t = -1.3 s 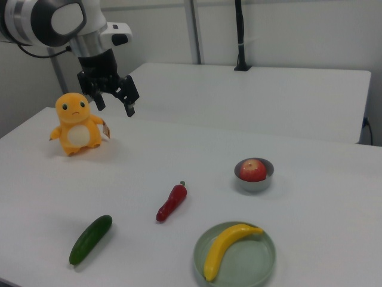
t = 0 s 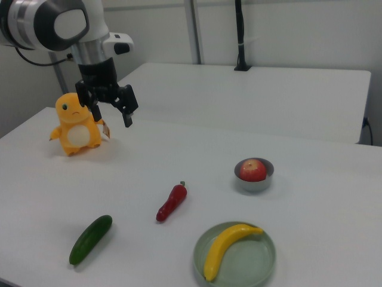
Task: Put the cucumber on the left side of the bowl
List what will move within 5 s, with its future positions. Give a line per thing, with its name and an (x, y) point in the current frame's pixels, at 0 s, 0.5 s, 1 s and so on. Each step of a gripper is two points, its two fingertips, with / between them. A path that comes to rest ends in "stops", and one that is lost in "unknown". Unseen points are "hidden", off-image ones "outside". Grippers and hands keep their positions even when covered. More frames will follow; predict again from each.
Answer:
green cucumber: (90, 239) (90, 239) (90, 239) (90, 239) (90, 239) (94, 242) (96, 238) (129, 214) (164, 187) (198, 162) (210, 168)
gripper: (129, 126)/(101, 121) (123, 154)/(93, 150) (105, 191)/(74, 187) (110, 219)/(81, 215) (117, 231)/(89, 226) (110, 233)/(96, 230) (112, 230)/(98, 227) (133, 191)/(119, 188) (165, 158)/(151, 156) (209, 147)/(196, 147) (227, 155)/(214, 156)

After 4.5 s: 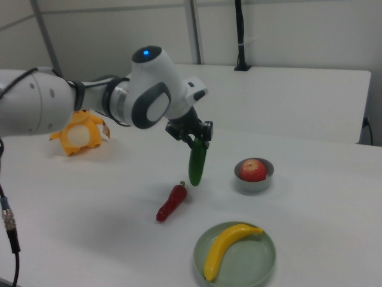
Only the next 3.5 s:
green cucumber: (198, 161) (209, 168) (221, 174) stops
gripper: (207, 146)/(194, 146) (226, 155)/(213, 156) (231, 157)/(218, 158) (237, 150)/(212, 152) (231, 120)/(205, 123) (188, 104)/(159, 102) (134, 109)/(110, 100) (113, 114)/(90, 106)

